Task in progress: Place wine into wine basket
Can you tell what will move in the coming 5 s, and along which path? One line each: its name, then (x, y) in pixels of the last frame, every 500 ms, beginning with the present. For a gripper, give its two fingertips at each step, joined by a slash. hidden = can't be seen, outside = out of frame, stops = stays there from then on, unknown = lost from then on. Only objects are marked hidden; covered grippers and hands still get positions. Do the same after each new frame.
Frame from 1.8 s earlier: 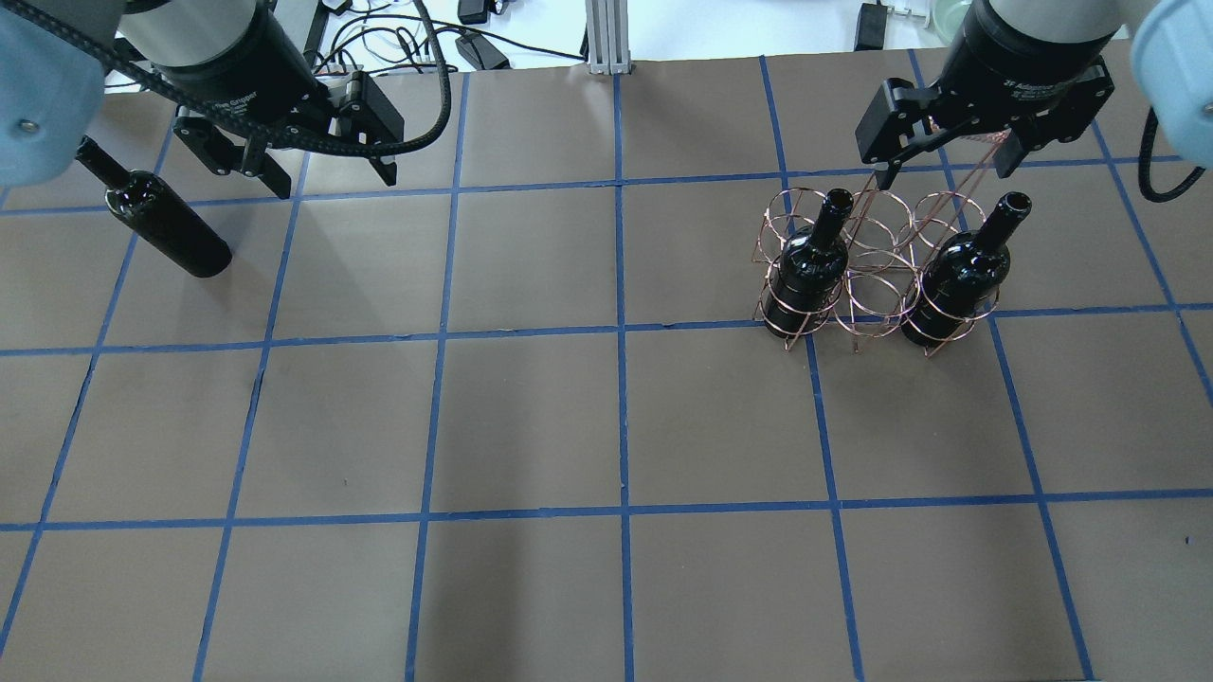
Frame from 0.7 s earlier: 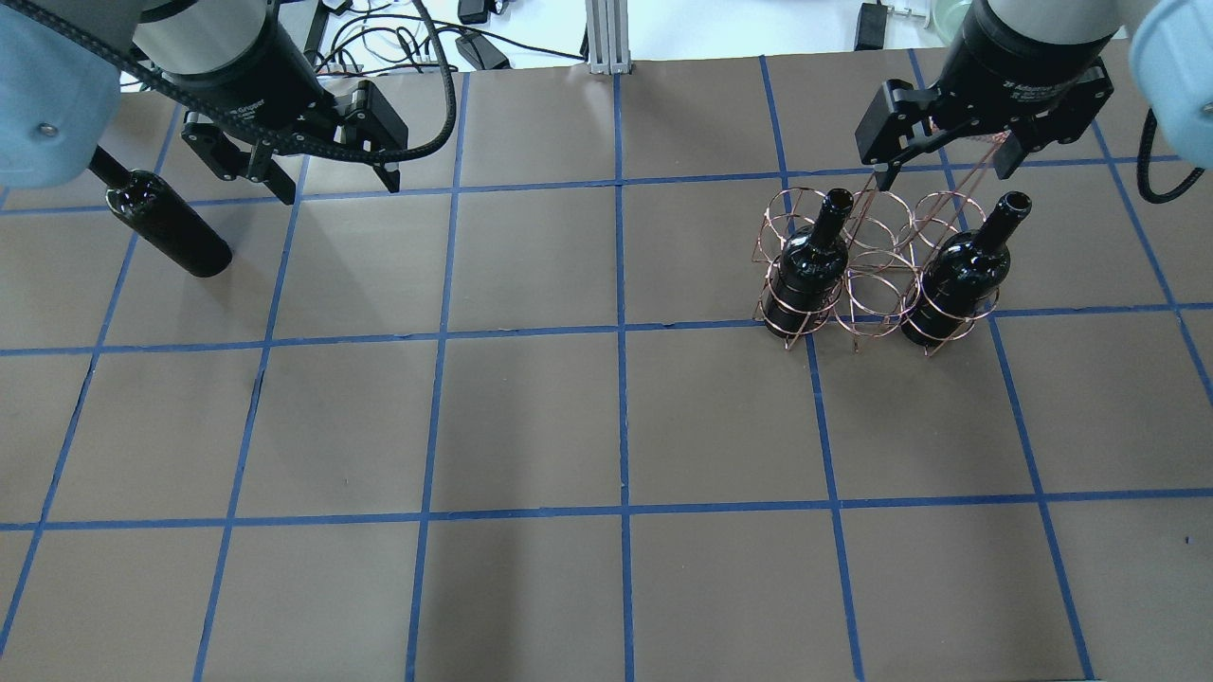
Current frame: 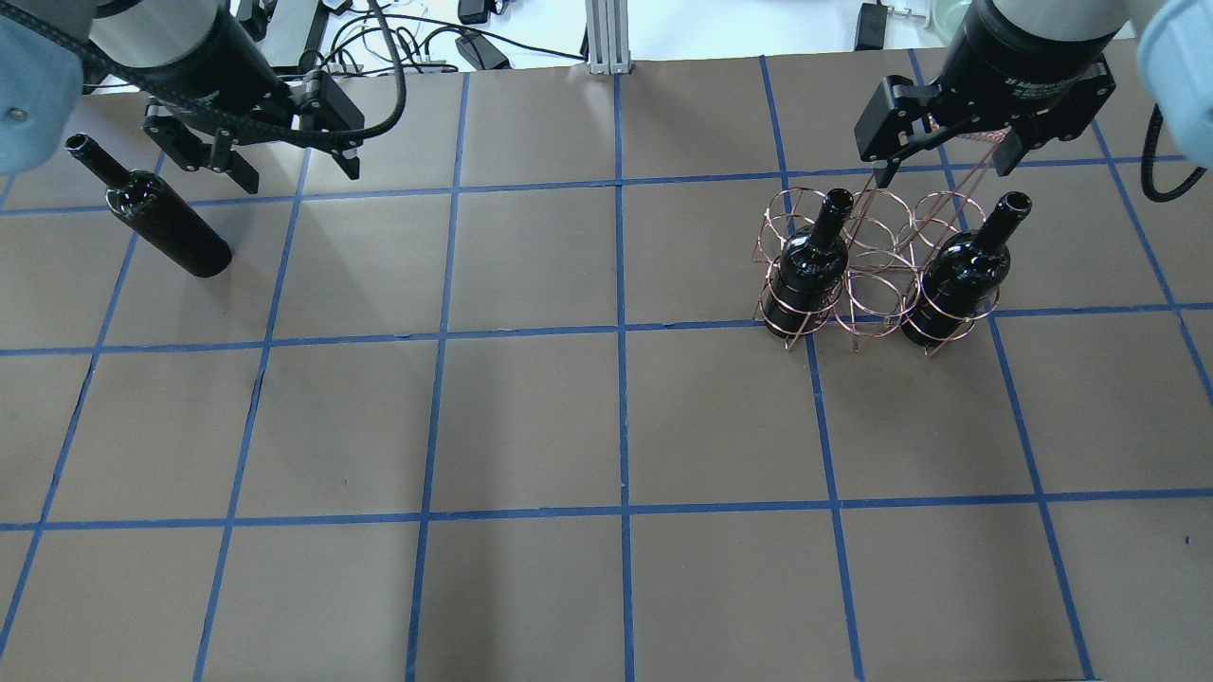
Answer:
dark wine bottle: (161, 216) (161, 216) (161, 216) (161, 216) (161, 216) (161, 216) (161, 216) (161, 216) (159, 207) (223, 193) (340, 230)
robot's left gripper: (267, 188)/(360, 175) (140, 160)/(229, 153) (50, 158)/(134, 158) (31, 141)/(108, 146) (45, 136)/(118, 141) (63, 144)/(128, 148) (72, 151)/(128, 154) (90, 161)/(123, 162) (89, 154)/(113, 155) (137, 131)/(164, 130) (269, 159)/(298, 157)

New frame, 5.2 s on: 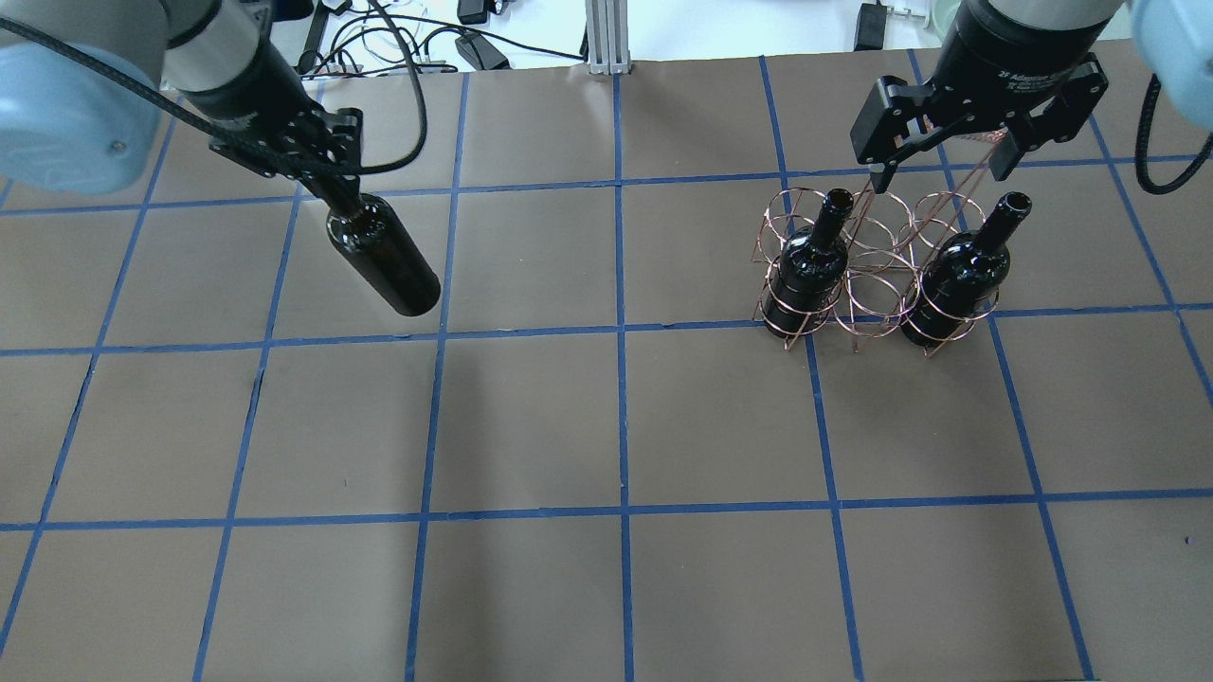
dark wine bottle: (379, 246) (465, 314) (503, 349) (508, 366) (509, 370) (511, 372) (512, 373) (512, 373) (512, 373) hidden hidden
robot's left gripper: (313, 183)/(341, 181) (431, 262)/(460, 262) (468, 304)/(497, 305) (471, 315)/(499, 316) (452, 310)/(510, 313) (387, 227)/(482, 225) (281, 180)/(377, 163) (247, 187)/(343, 169) (198, 205)/(304, 194) (184, 212)/(291, 202) (119, 207)/(228, 196)
robot's right gripper: (880, 184)/(991, 174) (882, 183)/(993, 172) (879, 182)/(991, 171) (881, 180)/(993, 170) (883, 181)/(996, 169) (858, 183)/(972, 179) (707, 227)/(818, 236) (536, 282)/(635, 299) (452, 326)/(542, 345) (444, 337)/(531, 353) (449, 342)/(533, 356)

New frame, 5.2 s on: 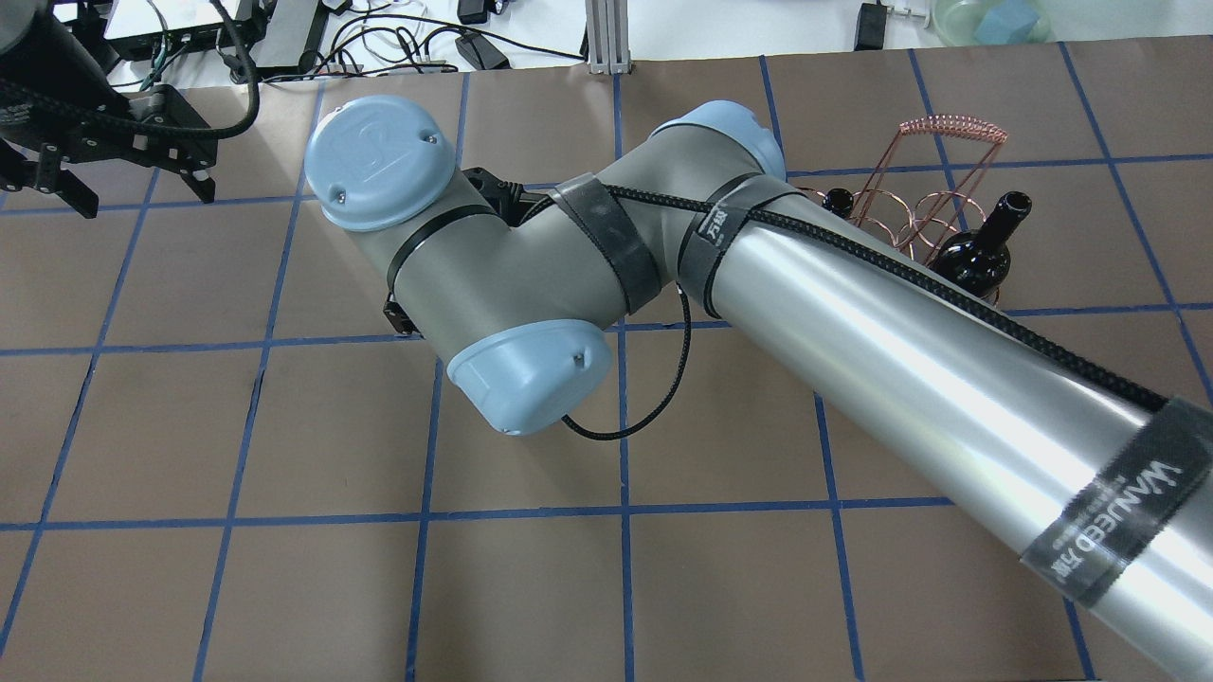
dark wine bottle: hidden (512, 373) (512, 373) (512, 373) (512, 373) (512, 373) (512, 373) (508, 370) (519, 363) (623, 345) (749, 320)
robot's left gripper: (97, 208)/(206, 195) (49, 213)/(159, 195) (68, 211)/(174, 189) (68, 211)/(175, 189) (68, 214)/(174, 191) (74, 220)/(179, 197) (74, 227)/(180, 205) (75, 228)/(181, 206) stops
robot's right gripper: (451, 341)/(533, 355) (459, 320)/(533, 333) (466, 319)/(539, 330) (467, 325)/(536, 335) (475, 330)/(526, 337) (475, 337)/(517, 344) (473, 341)/(519, 348) (479, 347)/(509, 351) (493, 338)/(525, 343) (611, 304)/(648, 307) (782, 252)/(823, 253)

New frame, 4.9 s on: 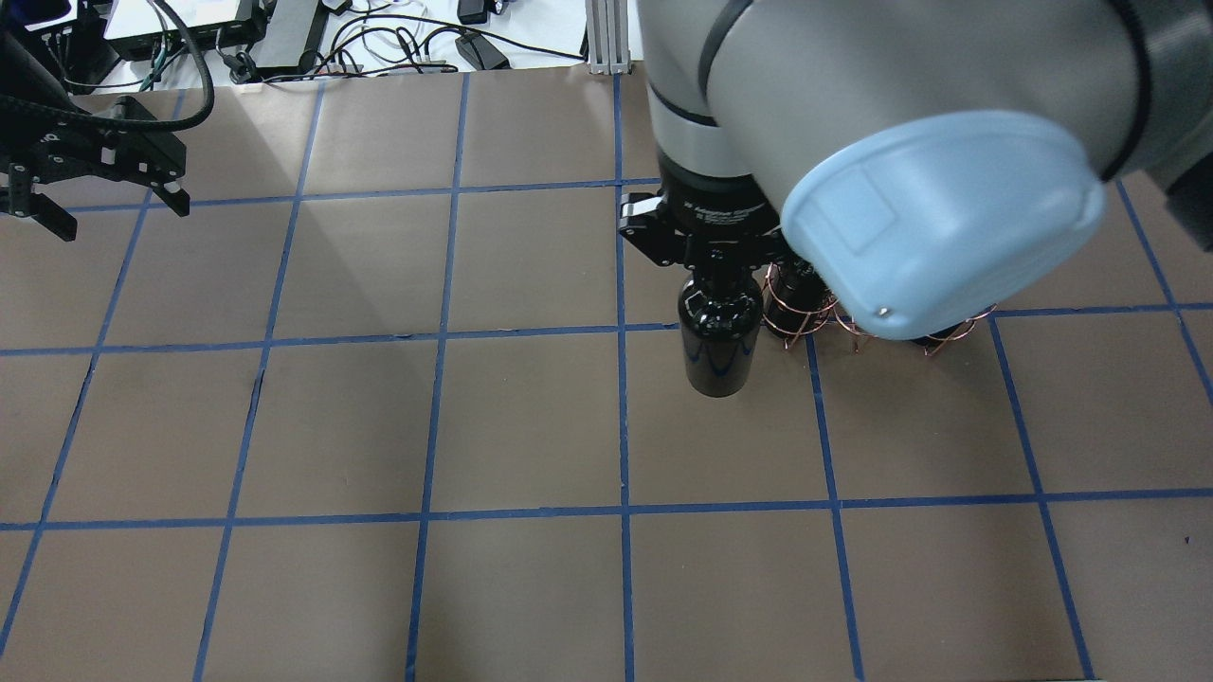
dark wine bottle: (720, 330) (842, 289) (957, 250) (957, 245) (930, 235) (919, 230) (914, 230) (912, 236) (908, 245) (902, 256) (898, 263)
robot's left gripper: (78, 230)/(184, 208) (147, 230)/(251, 216) (213, 236)/(318, 227) (238, 241)/(342, 234) (247, 259)/(348, 253) (248, 260)/(349, 254) (252, 260)/(353, 254) (253, 255)/(353, 249) stops
robot's right gripper: (746, 264)/(786, 265) (897, 215)/(940, 214) (981, 184)/(1023, 185) (970, 175)/(1008, 177) (956, 171)/(992, 174) (939, 170)/(975, 174) (938, 170)/(973, 175) (939, 175)/(975, 179) (933, 190)/(967, 194) (922, 207)/(955, 211) (911, 220)/(943, 225)

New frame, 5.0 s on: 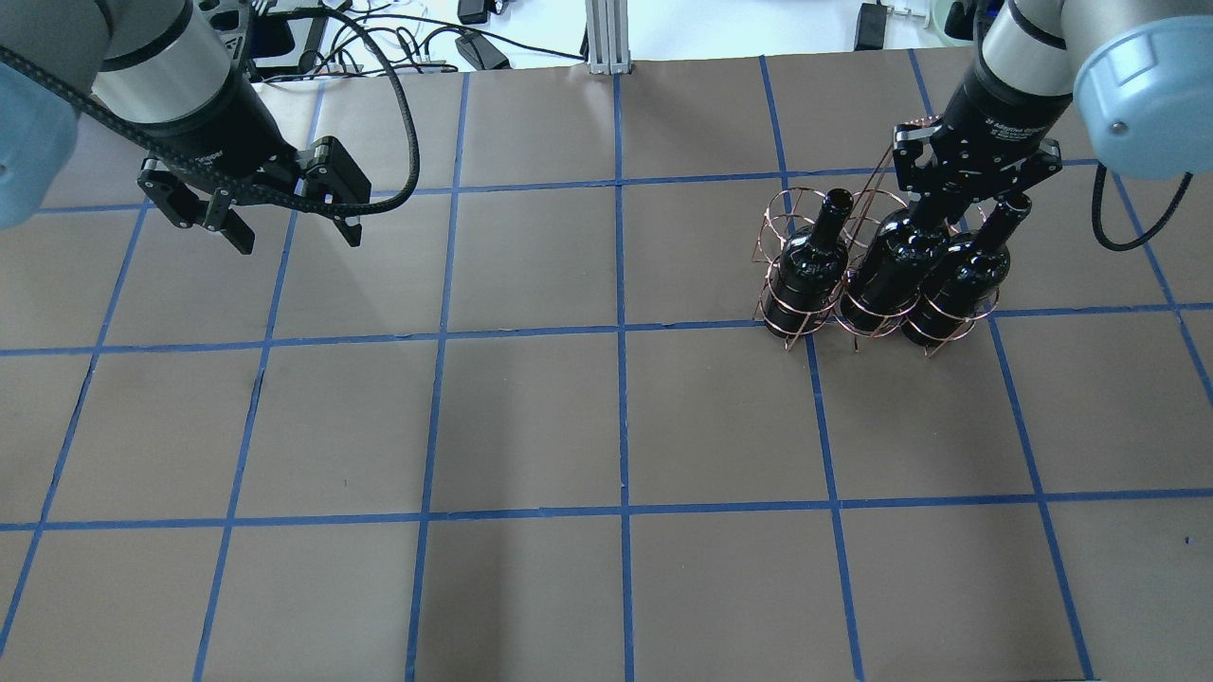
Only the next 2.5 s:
robot's right gripper: (911, 221)/(942, 226) (903, 231)/(934, 236) (899, 231)/(931, 237) (886, 179)/(976, 197) (845, 181)/(954, 191) (848, 204)/(965, 206)

